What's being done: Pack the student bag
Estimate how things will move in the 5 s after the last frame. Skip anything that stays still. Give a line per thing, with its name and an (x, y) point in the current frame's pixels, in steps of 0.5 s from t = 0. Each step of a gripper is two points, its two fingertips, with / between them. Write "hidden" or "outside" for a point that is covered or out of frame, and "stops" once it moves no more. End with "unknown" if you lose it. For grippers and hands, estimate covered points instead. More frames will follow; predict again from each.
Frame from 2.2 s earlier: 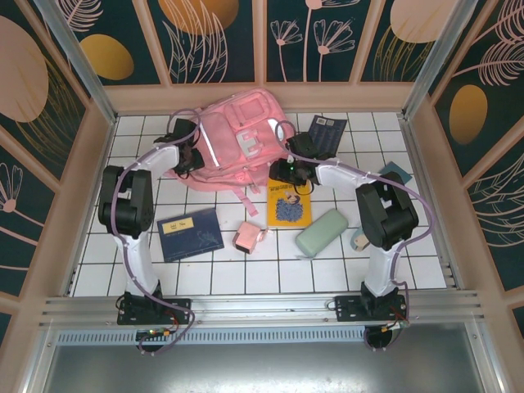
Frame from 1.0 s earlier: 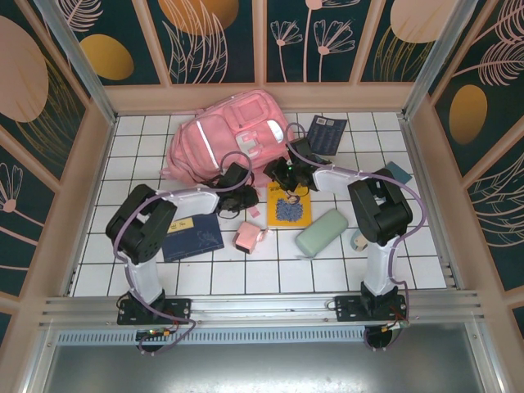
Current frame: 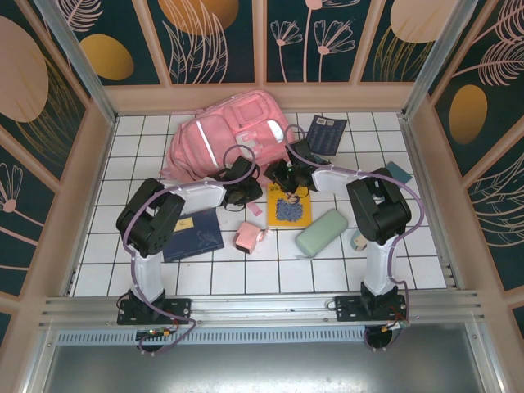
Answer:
pink backpack: (230, 140) (230, 139) (230, 139) (230, 139) (230, 139) (231, 139) (232, 139) (236, 141) (247, 143) (255, 146) (255, 146)
robot's left gripper: (252, 194)/(257, 192) (251, 194)/(255, 192) (251, 193)/(252, 193) (252, 194)/(252, 194) (252, 195)/(252, 195) (241, 194)/(241, 194) (216, 192)/(216, 192) (204, 189)/(204, 189) (213, 185)/(213, 185) (234, 191)/(234, 191) (232, 194)/(232, 194)
robot's right gripper: (267, 175)/(274, 182) (267, 176)/(274, 182) (267, 176)/(274, 182) (261, 171)/(267, 180) (261, 175)/(265, 182) (266, 178)/(266, 179) (273, 171)/(273, 172) (276, 168)/(277, 168) (290, 154)/(293, 157) (275, 161)/(286, 172) (262, 176)/(270, 189)

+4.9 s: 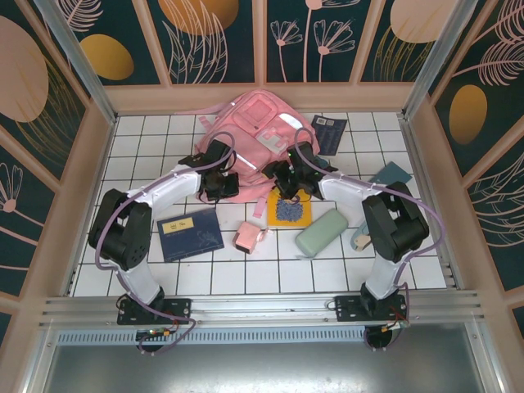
yellow picture book: (289, 199) (289, 199) (289, 199) (289, 199) (289, 199) (289, 199) (289, 199) (289, 199) (289, 199) (304, 199) (318, 199)
green pencil case: (322, 233) (322, 233) (322, 233) (322, 233) (322, 233) (322, 233) (322, 233) (322, 233) (322, 233) (327, 238) (332, 244)
small teal wallet: (321, 169) (321, 169) (321, 169) (321, 169) (321, 169) hidden hidden hidden (318, 169) (330, 167) (342, 165)
robot's left gripper: (233, 193)/(233, 193) (231, 194)/(231, 194) (207, 185)/(207, 185) (201, 178)/(201, 178) (245, 187)/(245, 187) (258, 197)/(258, 197) (258, 198)/(258, 198) (249, 196)/(249, 196) (210, 173)/(210, 173) (214, 175)/(214, 175) (239, 185)/(239, 185)
robot's right gripper: (264, 175)/(273, 188) (260, 185)/(261, 186) (277, 178)/(278, 179) (280, 162)/(281, 162) (304, 141)/(311, 146) (304, 153)/(314, 162) (270, 180)/(279, 189) (283, 180)/(283, 181) (318, 167)/(319, 167) (292, 167)/(303, 177) (291, 180)/(292, 180)

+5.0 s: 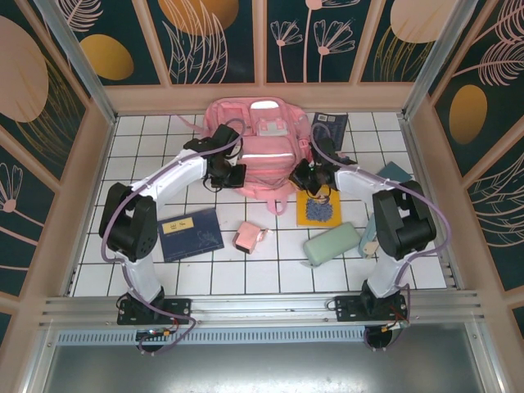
pink backpack: (257, 147) (264, 149) (270, 151) (270, 151) (270, 151) (269, 150) (259, 146) (228, 142) (216, 144) stops
small teal wallet: (342, 165) hidden hidden (347, 160) stops
robot's left gripper: (239, 185)/(239, 185) (259, 188)/(259, 188) (279, 196)/(279, 196) (277, 201)/(277, 201) (271, 204)/(271, 204) (234, 184)/(234, 184) (222, 175)/(222, 175) (200, 183)/(200, 183) (186, 186)/(198, 183) (216, 170)/(232, 164) (276, 186)/(287, 183)
robot's right gripper: (291, 180)/(292, 181) (321, 143)/(321, 143) (316, 161)/(327, 171) (293, 184)/(304, 201) (298, 190)/(299, 191) (309, 188)/(309, 189) (305, 181)/(306, 181) (283, 157)/(284, 158) (280, 143)/(289, 149) (312, 149)/(328, 158) (335, 188)/(347, 196)

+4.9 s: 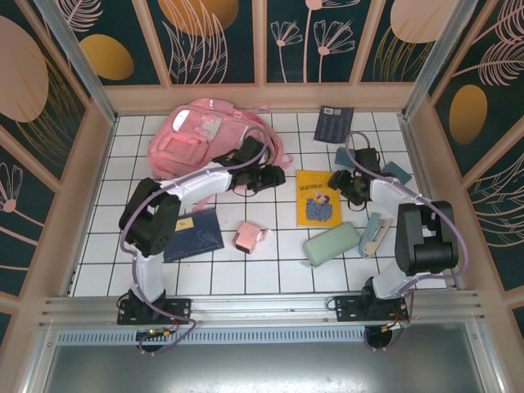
yellow picture book: (318, 199) (318, 199) (319, 199) (323, 199) (318, 198) (312, 197) (308, 193) (310, 187) (311, 179) (310, 175) (306, 168)
robot's left gripper: (269, 184)/(281, 180) (288, 196)/(297, 194) (292, 198)/(297, 197) (295, 200)/(301, 200) (292, 200)/(300, 199) (292, 198)/(296, 198) (286, 192)/(290, 192) (286, 192)/(292, 192) (272, 164)/(281, 164) (244, 149)/(255, 153) (246, 155)/(246, 155)
robot's right gripper: (333, 184)/(347, 194) (331, 191)/(342, 198) (329, 192)/(340, 199) (338, 189)/(350, 198) (328, 197)/(340, 204) (324, 197)/(334, 203) (317, 194)/(324, 201) (317, 195)/(318, 196) (317, 189)/(320, 191) (316, 180)/(318, 182) (311, 179)/(313, 181)

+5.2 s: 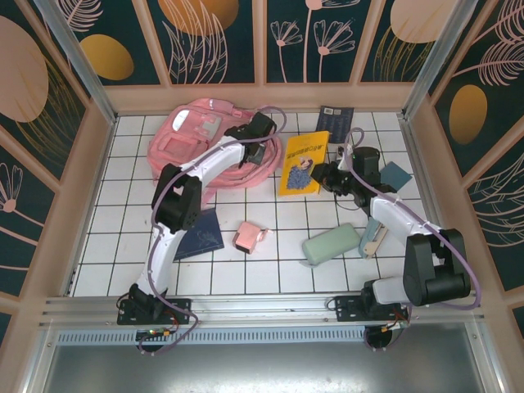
pink backpack: (215, 144) (221, 142) (227, 141) (232, 140) (234, 138) (232, 138) (226, 140) (219, 142) (215, 144) stops
yellow picture book: (304, 164) (286, 149) (268, 134) hidden hidden hidden hidden hidden hidden hidden hidden
small navy book with barcode: (334, 124) (334, 124) (334, 124) (334, 124) (334, 124) (334, 124) (334, 124) (334, 124) (334, 125) (330, 126) (308, 143)
robot's left gripper: (245, 152)/(245, 152) (231, 118)/(231, 118) (232, 114)/(232, 114) (231, 108)/(232, 108) (233, 105)/(234, 105) (227, 107)/(227, 106) (225, 113)/(225, 113) (221, 121)/(222, 121) (223, 127)/(223, 127) stops
robot's right gripper: (310, 172)/(312, 174) (305, 153)/(306, 155) (273, 138)/(275, 140) (247, 134)/(248, 136) (221, 141)/(223, 143) (215, 145)/(221, 152) (238, 140)/(247, 148) (299, 135)/(299, 136) (331, 126)/(331, 127) (326, 133)/(326, 133) (295, 148)/(295, 148)

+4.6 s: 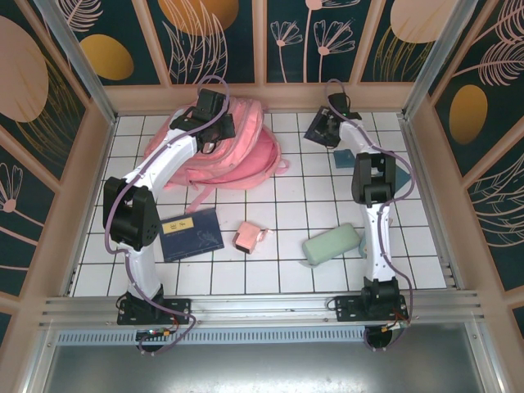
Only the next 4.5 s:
small navy book with barcode: (328, 127) (303, 147) (309, 173) (312, 174) (310, 175) (304, 175) (298, 175) stops
robot's left gripper: (223, 128)/(224, 128) (223, 131)/(224, 131) (223, 135)/(225, 134) (239, 145)/(248, 142) (278, 169)/(286, 164) (280, 179)/(288, 174) (280, 181)/(288, 177) (276, 179)/(284, 175) (280, 181)/(289, 177) (294, 180)/(298, 177)
robot's right gripper: (321, 134)/(321, 134) (293, 155)/(293, 155) (311, 184)/(311, 184) (320, 178)/(330, 182) (331, 174)/(340, 179) (317, 179)/(324, 182) (309, 181)/(315, 184) (319, 181)/(323, 183) (317, 181)/(321, 183) (313, 182)/(316, 184)

